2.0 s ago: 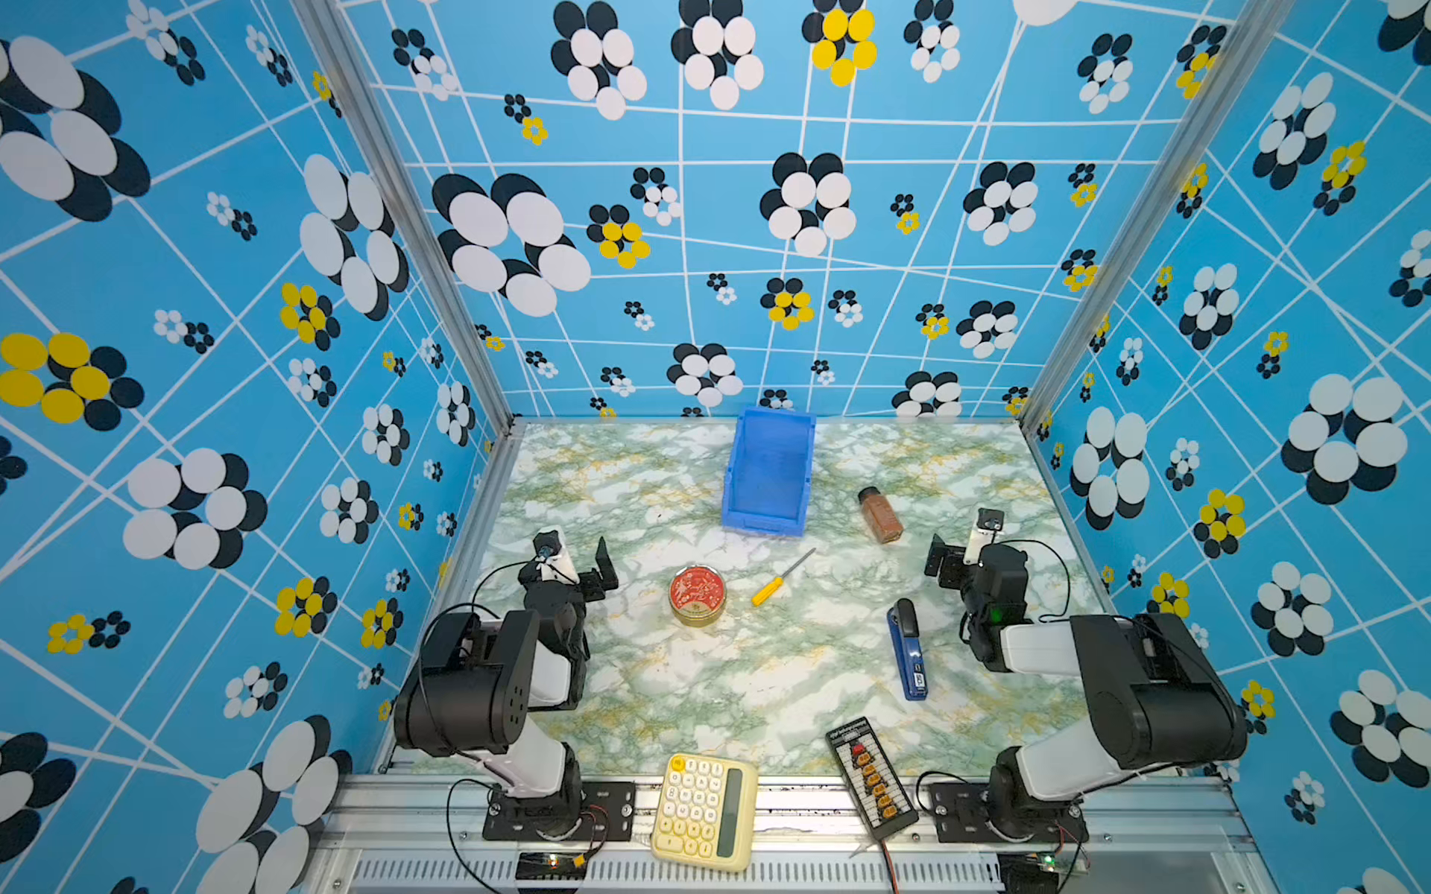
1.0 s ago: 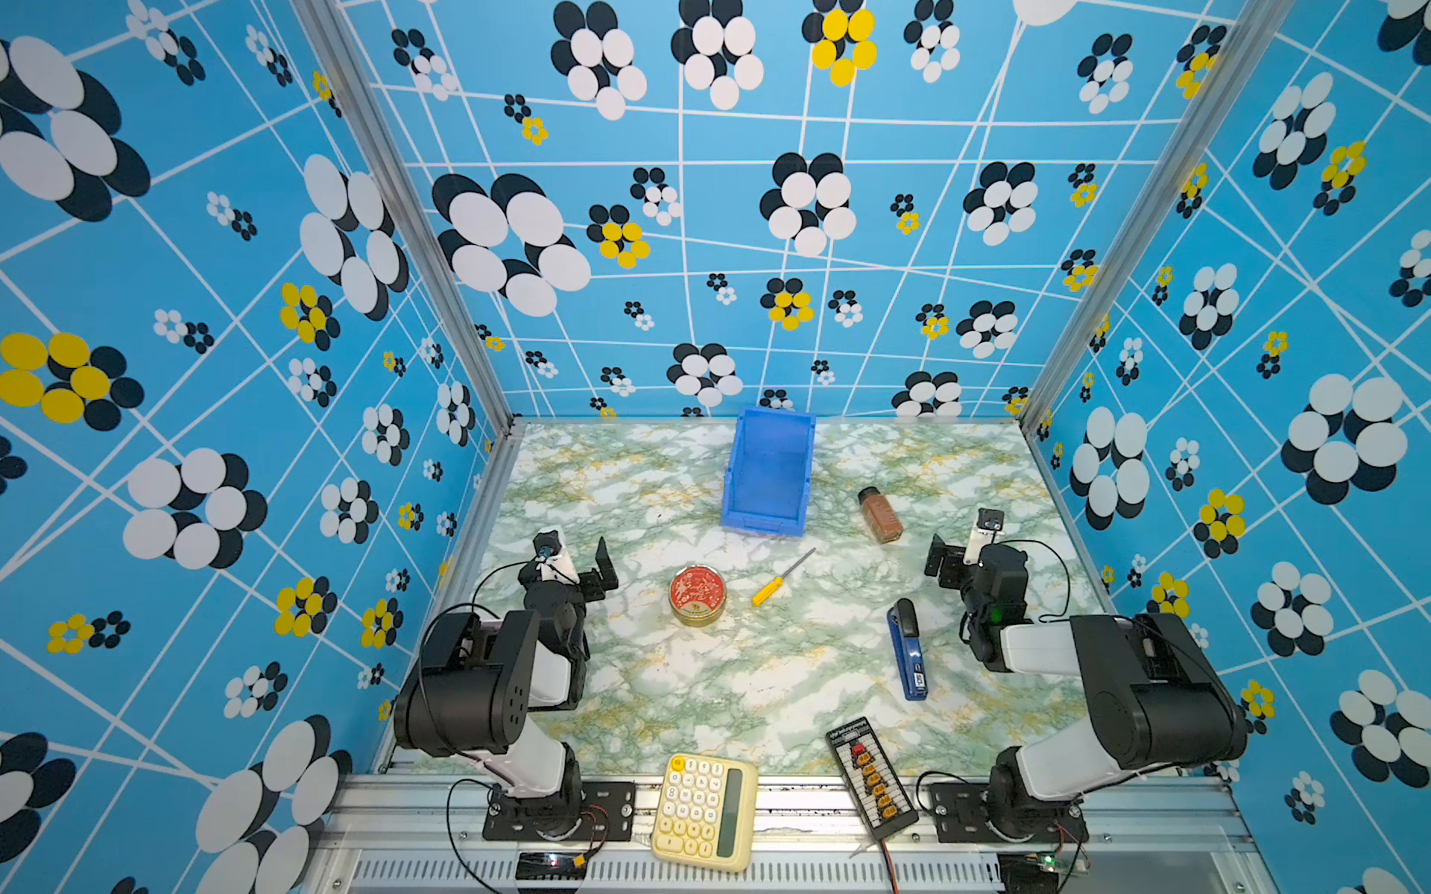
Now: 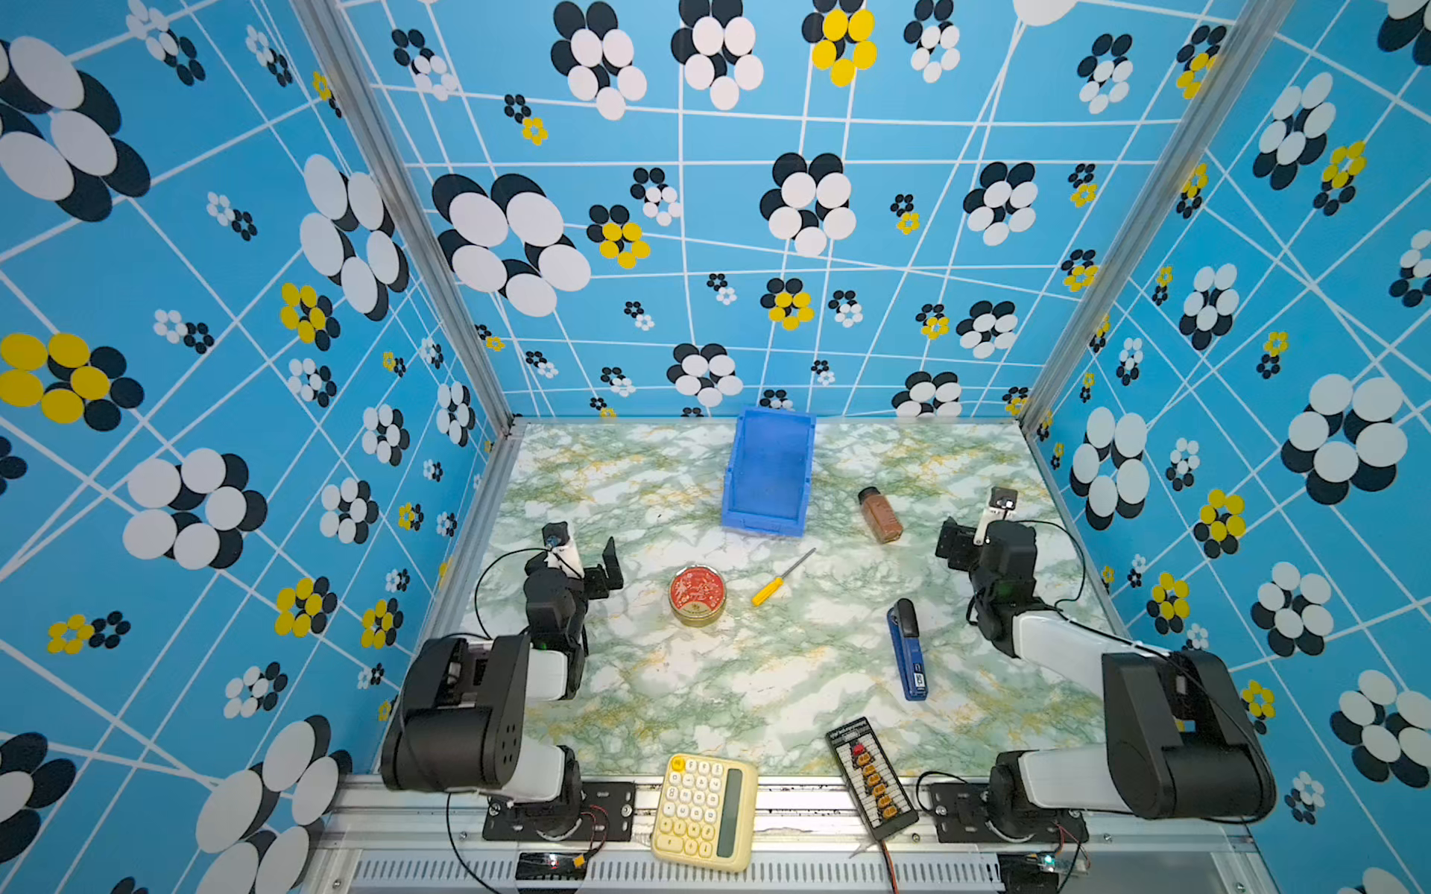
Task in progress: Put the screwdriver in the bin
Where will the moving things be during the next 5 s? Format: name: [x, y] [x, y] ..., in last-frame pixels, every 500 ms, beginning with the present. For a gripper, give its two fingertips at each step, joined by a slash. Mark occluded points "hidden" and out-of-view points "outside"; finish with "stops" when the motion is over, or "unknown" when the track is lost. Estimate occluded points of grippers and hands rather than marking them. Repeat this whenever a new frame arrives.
yellow-handled screwdriver: [780, 579] [780, 579] [780, 579] [780, 579] hidden hidden hidden hidden hidden [769, 494] hidden
left gripper: [555, 541]/[613, 536] [572, 516]/[626, 516] [601, 530]/[648, 539] [609, 532]/[656, 543] stops
right gripper: [946, 519]/[997, 523] [861, 494]/[908, 492] [758, 588]/[776, 557] [746, 590]/[772, 562] [752, 600]/[775, 571] [761, 603]/[776, 580] [770, 605]/[778, 589] [767, 590]/[778, 582] [761, 555]/[773, 550] [759, 498]/[770, 494] [742, 485]/[753, 481]

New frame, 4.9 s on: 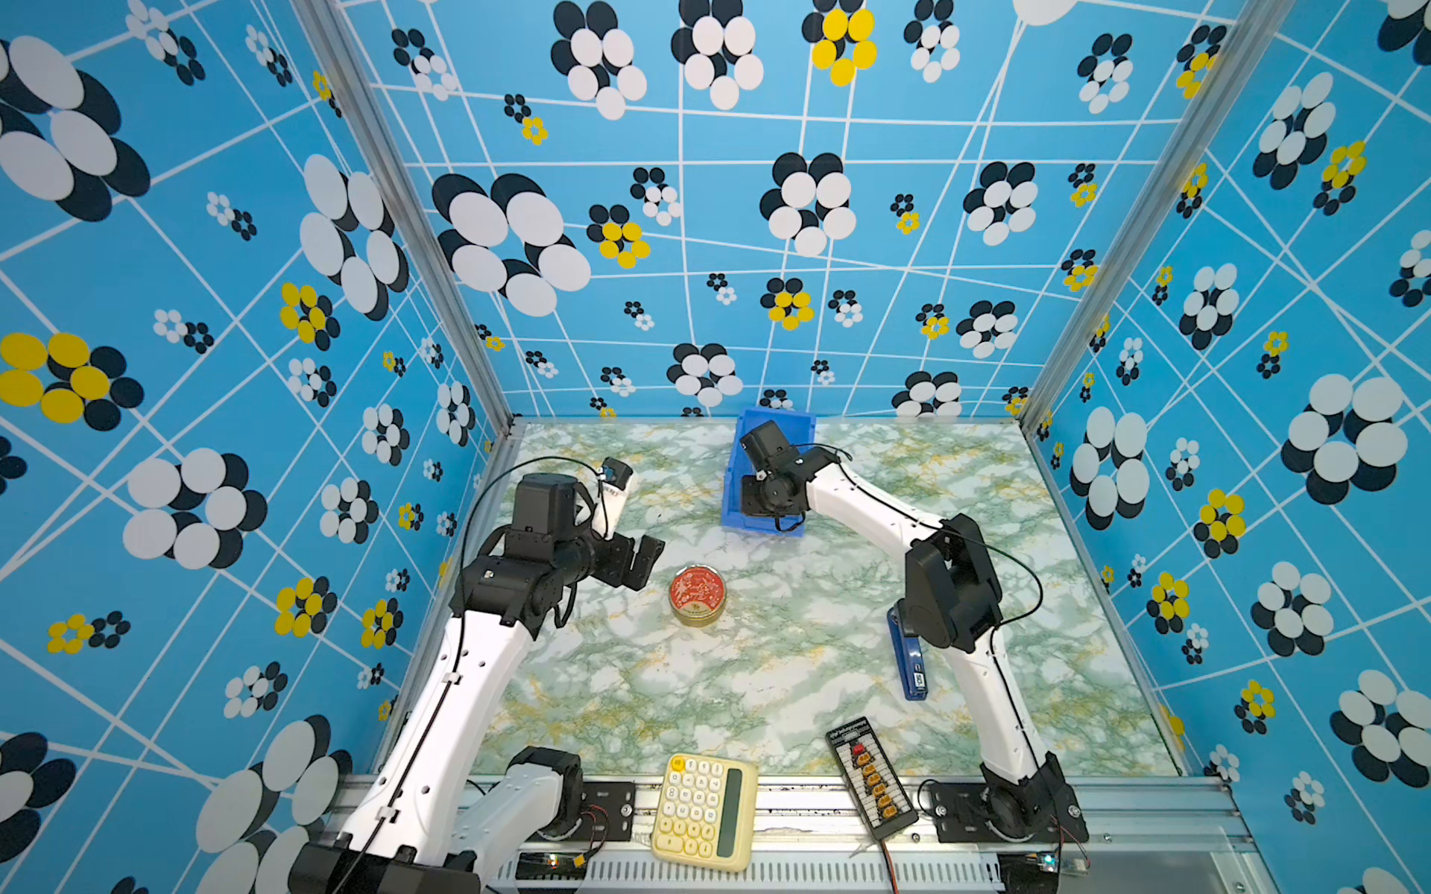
left gripper: [615, 527]/[664, 543] [617, 527]/[666, 543] [619, 527]/[666, 545] [622, 531]/[668, 549] [626, 530]/[664, 548] [624, 525]/[664, 541] [587, 523]/[634, 526] [568, 535]/[621, 534] [562, 549]/[619, 547] stops
right gripper: [742, 485]/[754, 481] [738, 485]/[749, 481] [736, 487]/[749, 483] [737, 482]/[759, 478] [765, 465]/[794, 460] [847, 534]/[887, 530] [916, 527]/[960, 530] [957, 534]/[1005, 540] [955, 540]/[1008, 547] [955, 537]/[1009, 544] [940, 532]/[996, 540]

